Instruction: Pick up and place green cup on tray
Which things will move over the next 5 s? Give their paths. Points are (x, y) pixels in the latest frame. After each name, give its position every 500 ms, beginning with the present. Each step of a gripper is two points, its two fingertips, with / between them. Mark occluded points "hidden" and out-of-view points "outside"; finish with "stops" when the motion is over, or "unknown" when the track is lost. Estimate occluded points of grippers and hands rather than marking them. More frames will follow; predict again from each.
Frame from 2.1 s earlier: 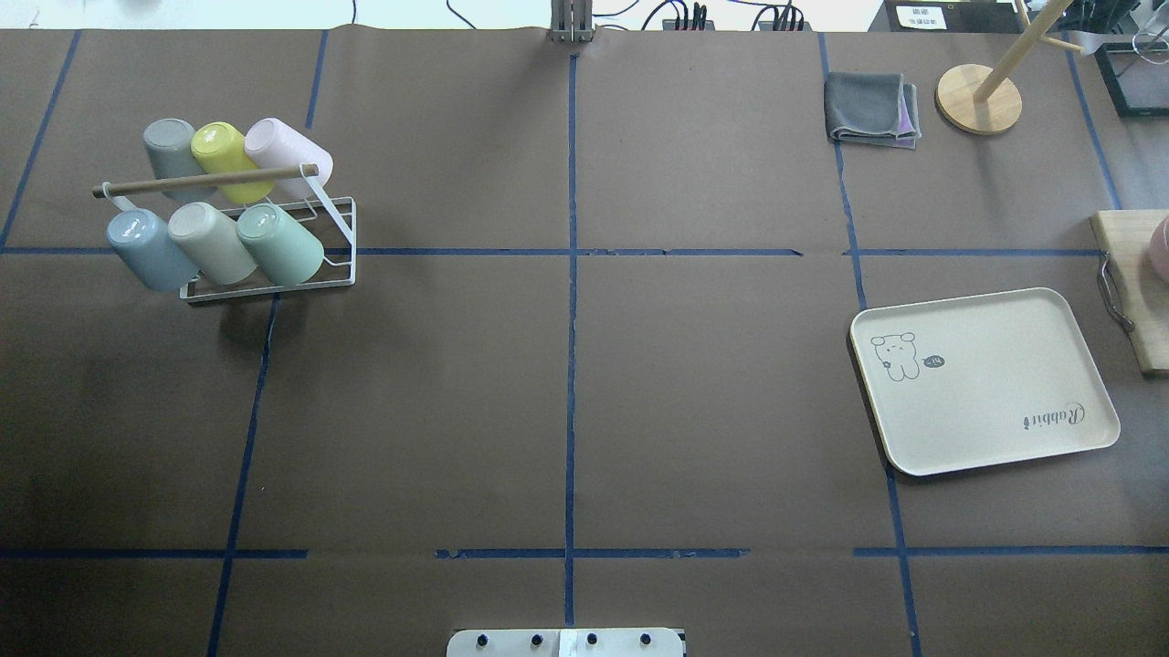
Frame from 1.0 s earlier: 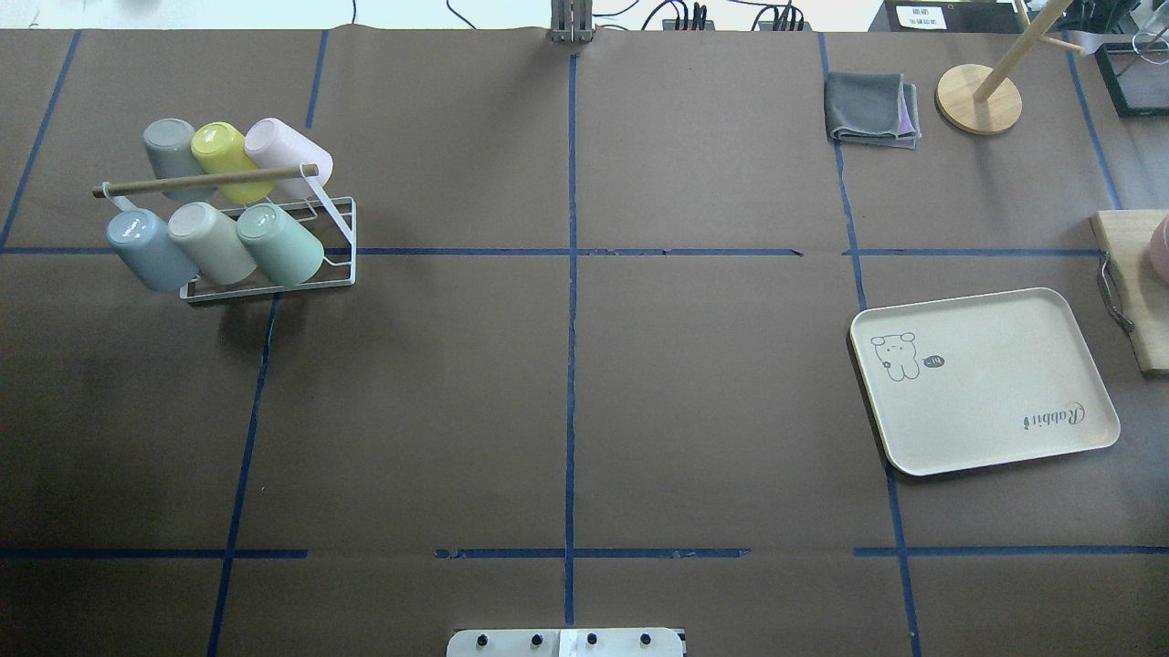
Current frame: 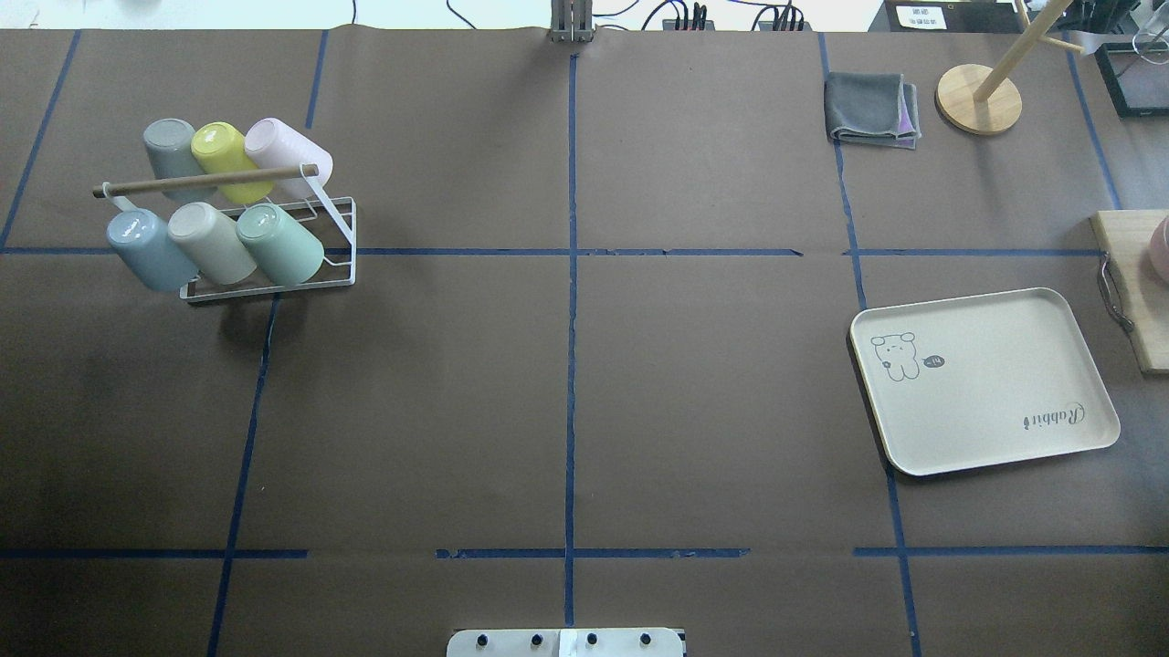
cream rectangular tray: (983, 380) (983, 380) (983, 380) (983, 380) (983, 380) (983, 380) (983, 380) (974, 368) (964, 335) (911, 288) (779, 286)
robot's right gripper: outside outside (1119, 333)/outside (1074, 360)/(1137, 361) (1063, 371)/(1122, 371) (1067, 374)/(1118, 375) (1075, 377)/(1104, 377) (1082, 372)/(1086, 372) (1076, 336)/(1080, 335) (1057, 289)/(1060, 289) (880, 283)/(883, 284)

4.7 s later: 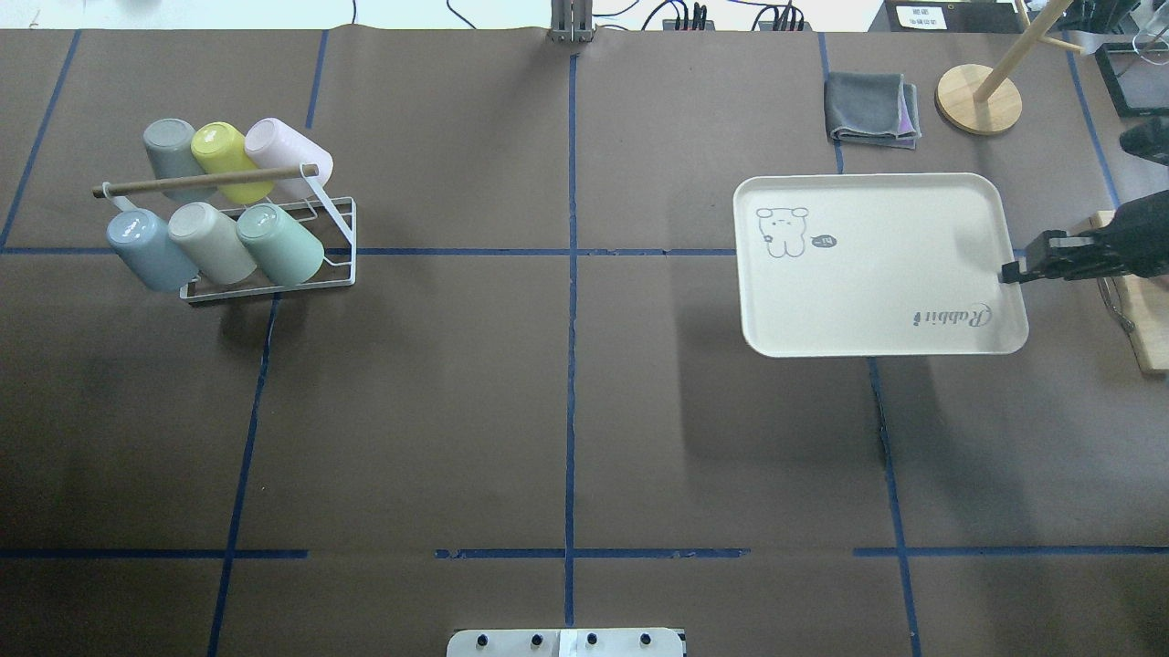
cream rectangular tray: (879, 265) (702, 303) (577, 339) (565, 358) stops
robot's left gripper: outside outside outside outside outside outside outside outside outside outside (68, 78)/(17, 166)
robot's right gripper: (996, 276)/(999, 276) (792, 307)/(795, 307) (692, 362)/(695, 363) (682, 376)/(686, 377) (673, 372)/(689, 375) (672, 337)/(731, 351) (744, 258)/(807, 277) (867, 217)/(940, 218) (1031, 208)/(1104, 191) (1135, 228)/outside (1150, 236)/outside

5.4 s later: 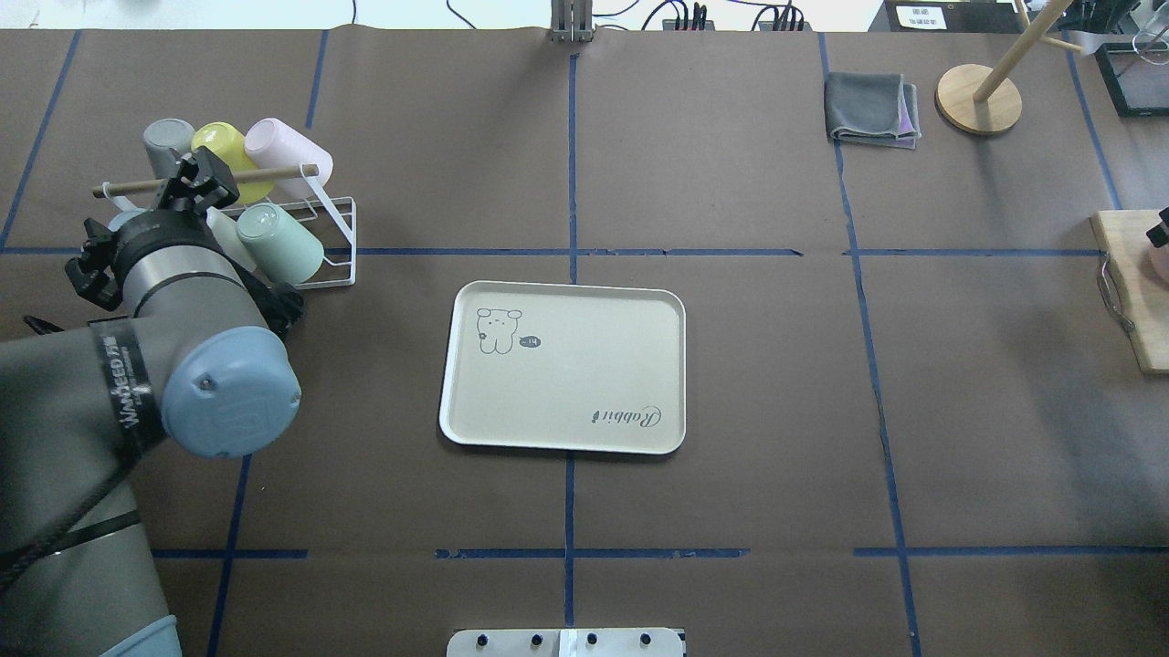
green cup: (280, 245) (280, 245) (280, 245) (280, 245) (280, 245) (279, 243) (278, 241) (265, 218) (252, 195) (233, 182) (195, 151)
robot's left gripper: (172, 157)/(98, 220) (247, 212)/(173, 261) (287, 232)/(217, 276) (309, 232)/(243, 275) (308, 221)/(245, 262) (305, 216)/(243, 256) (299, 215)/(245, 250) (281, 194)/(237, 224) (272, 172)/(228, 204) (259, 159)/(213, 192) (223, 129)/(173, 168)

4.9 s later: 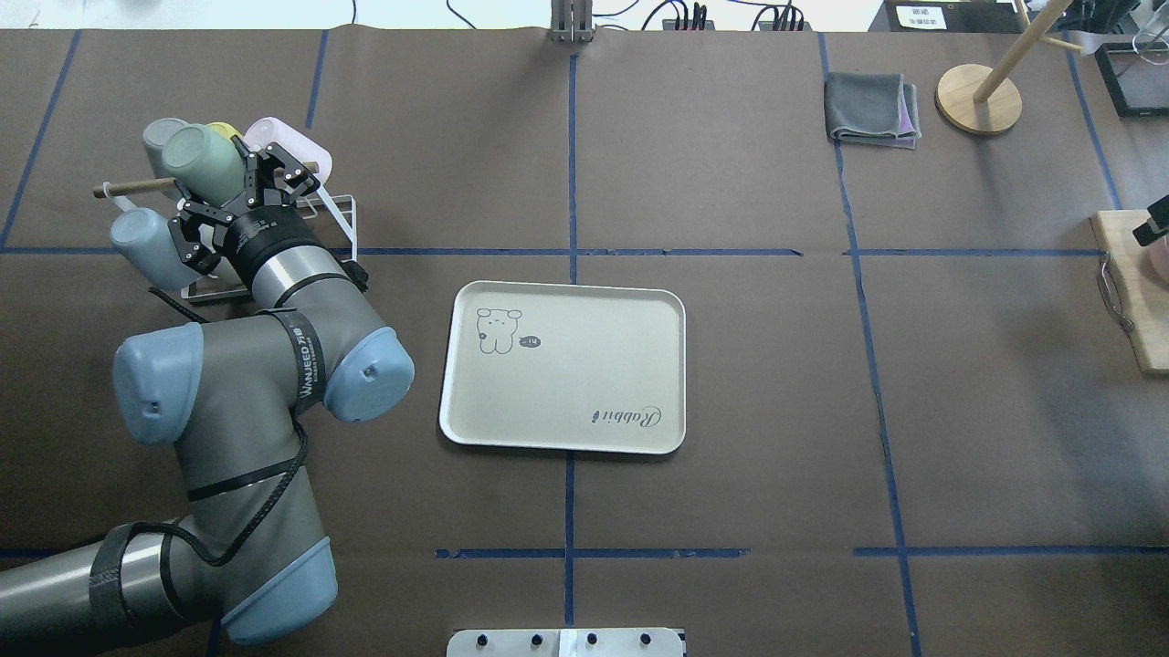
green cup: (210, 168) (157, 109) (200, 127) (284, 190) (394, 255) (459, 298) (482, 319) (513, 325) (539, 328) (547, 326) (552, 326)
robot's left gripper: (235, 142)/(186, 179) (188, 75)/(145, 125) (200, 87)/(198, 153) (279, 171)/(303, 231) (392, 245)/(422, 295) (447, 289)/(482, 330) (473, 310)/(507, 346) (506, 314)/(540, 348) (532, 317)/(567, 350) (538, 316)/(573, 349) (542, 313)/(578, 347)
robot's right gripper: (1139, 240)/outside (1139, 237)/outside (1148, 228)/outside (1155, 218)/outside stops

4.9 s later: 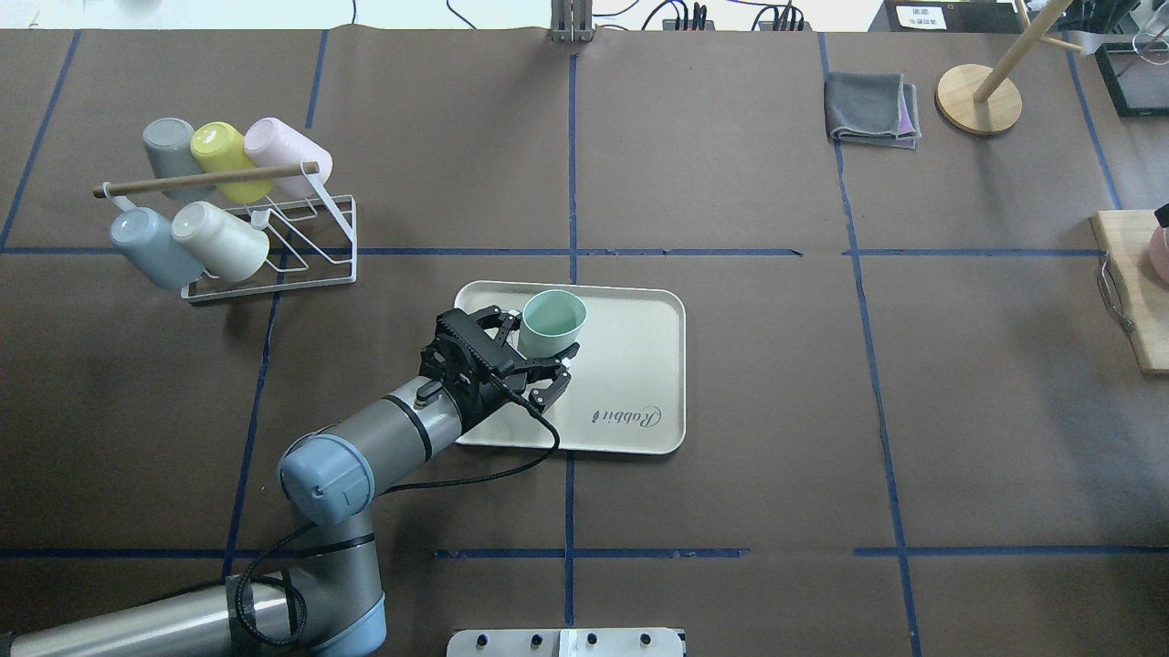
robot's left gripper: (541, 314)/(576, 347) (536, 314)/(578, 353) (534, 315)/(580, 358) (531, 303)/(582, 349) (538, 270)/(593, 318) (500, 204)/(560, 251) (342, 97)/(407, 138) (12, 39)/(78, 50) outside outside outside
robot's right gripper: (1159, 222)/outside (1160, 223)/outside (1161, 226)/outside (1161, 225)/outside (1161, 222)/outside (1166, 217)/outside outside outside outside outside outside

